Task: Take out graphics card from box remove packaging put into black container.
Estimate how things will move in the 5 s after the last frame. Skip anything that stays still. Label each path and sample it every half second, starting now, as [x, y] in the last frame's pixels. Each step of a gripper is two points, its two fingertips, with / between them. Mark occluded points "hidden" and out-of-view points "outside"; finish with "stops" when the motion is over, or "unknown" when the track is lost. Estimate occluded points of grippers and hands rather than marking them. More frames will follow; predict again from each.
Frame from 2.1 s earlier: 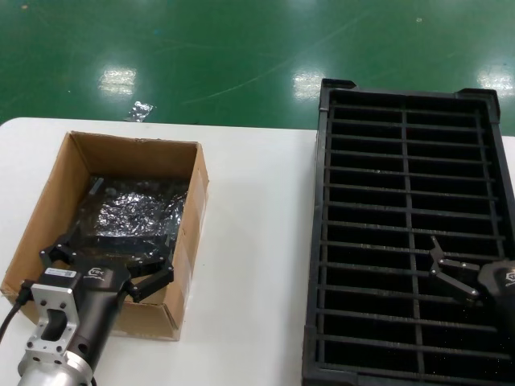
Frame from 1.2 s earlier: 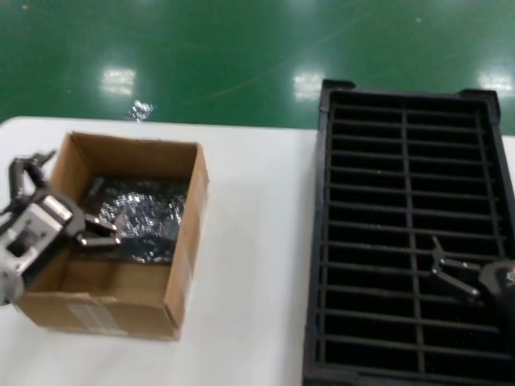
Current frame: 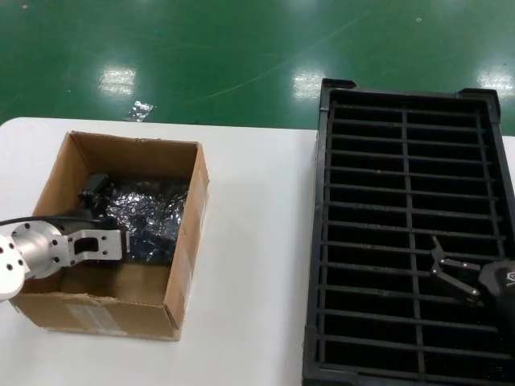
grey antistatic bag: [135, 211] [136, 210] [136, 207] [134, 207] [136, 197] [141, 180] [145, 163] [184, 187] [191, 191] stops
graphics card: [135, 212] [136, 211] [136, 209] [134, 210] [136, 200] [140, 182] [145, 165] [186, 191] [192, 195] stops
robot's left gripper: [121, 186]/[126, 244] [122, 191]/[126, 227] [119, 199]/[120, 215] [115, 199]/[115, 203] [104, 167]/[105, 172] [92, 132]/[93, 137] [109, 131]/[110, 136] [158, 158]/[159, 162] stops
robot's right gripper: [437, 239]/outside [437, 239]/outside [437, 239]/outside [437, 239]/outside [437, 239]/outside [437, 239]/outside [437, 239]/outside [437, 239]/outside [398, 232]/[483, 212] [324, 263]/[400, 217] [292, 281]/[343, 237]

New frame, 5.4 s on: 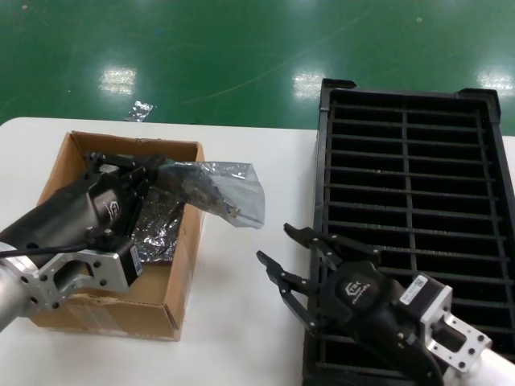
grey antistatic bag: [192, 189] [192, 189] [192, 190] [192, 190] [191, 190] [190, 191] [188, 192] [180, 192] [174, 188] [170, 181] [168, 179]
graphics card: [196, 191] [195, 191] [195, 192] [195, 193] [193, 194] [192, 195] [191, 198] [187, 201] [183, 200] [179, 193] [184, 195]
robot's right gripper: [267, 257]/[293, 231] [246, 243]/[255, 234] [234, 222]/[237, 218] [246, 206]/[249, 203] [226, 208]/[229, 205] [218, 205]/[221, 202] [210, 209]/[215, 202] [200, 218]/[218, 196] [191, 211]/[205, 196] [199, 199]/[206, 191] [200, 201]/[207, 193]

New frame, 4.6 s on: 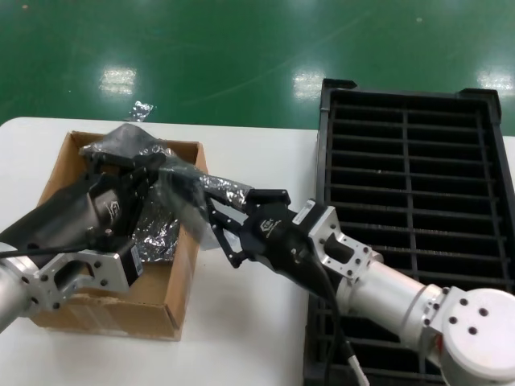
grey antistatic bag: [170, 180] [167, 179] [181, 169] [192, 160] [195, 156] stops
graphics card: [179, 191] [185, 195] [249, 208] [319, 216] [391, 205] [357, 202] [343, 220] [360, 248] [370, 272] [393, 317] [387, 328]
robot's right gripper: [200, 197]/[207, 190] [205, 205]/[212, 197] [260, 227]/[267, 218] [365, 263]/[372, 254] [436, 246]/[445, 238] [385, 230]/[393, 221] [365, 233]/[370, 223] [378, 259]/[381, 248] [378, 261]/[380, 250] [430, 311]/[428, 298] [424, 338]/[420, 325]

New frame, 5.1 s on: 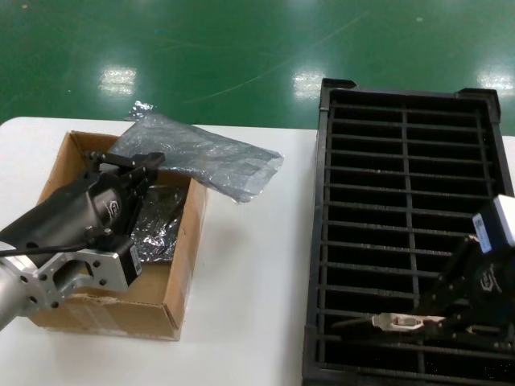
grey antistatic bag: [196, 156] [196, 156] [196, 156] [196, 156] [196, 156] [196, 156] [196, 156] [196, 156] [196, 156] [196, 156] [216, 159]
graphics card: [384, 329] [387, 326] [390, 324] [392, 321] [395, 318] [396, 315] [394, 317] [388, 316] [381, 328] stops
robot's right gripper: [421, 333]/[418, 321] [420, 316]/[418, 305] [421, 322]/[419, 311] [423, 318]/[421, 307] [423, 310]/[421, 299] [424, 306]/[422, 296] [422, 307]/[420, 297] [410, 309]/[407, 299] [407, 316]/[402, 296] [420, 323]/[409, 271] [430, 334]/[411, 253]

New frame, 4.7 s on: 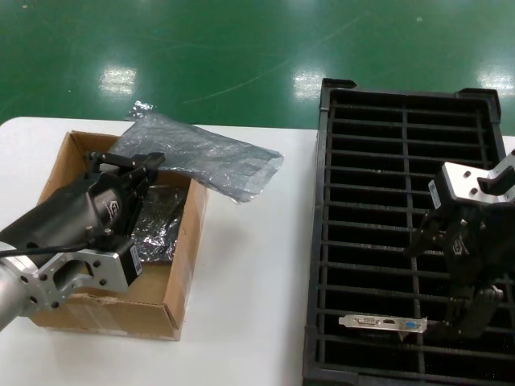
grey antistatic bag: [196, 156] [229, 162] [263, 217] [270, 236] [267, 255] [258, 274] stops
robot's left gripper: [159, 158]/[160, 163] [180, 167]/[182, 172] [233, 238]/[237, 240] [249, 263]/[255, 264] [220, 205]/[237, 214] [19, 83]/[57, 133] outside/[6, 154] [18, 84]/[69, 169] [62, 94]/[117, 174] [102, 110]/[167, 181] [113, 133]/[190, 191]
robot's right gripper: [425, 329]/[410, 262] [431, 335]/[411, 252] [433, 337]/[412, 248] [434, 337]/[412, 248] [434, 337]/[412, 248] [403, 328]/[392, 241] [319, 244]/[334, 169] [293, 201]/[319, 140] [277, 191]/[311, 133] [272, 174]/[322, 124] [299, 170]/[361, 132]

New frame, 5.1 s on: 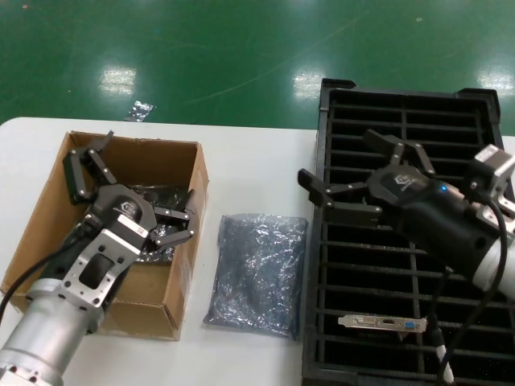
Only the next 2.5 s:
robot's left gripper: [112, 138]/[191, 194] [97, 175]/[184, 210] [74, 225]/[161, 237] [71, 232]/[157, 242] stops
robot's right gripper: [307, 171]/[371, 135] [362, 191]/[436, 169] [429, 233]/outside [439, 240]/outside stops

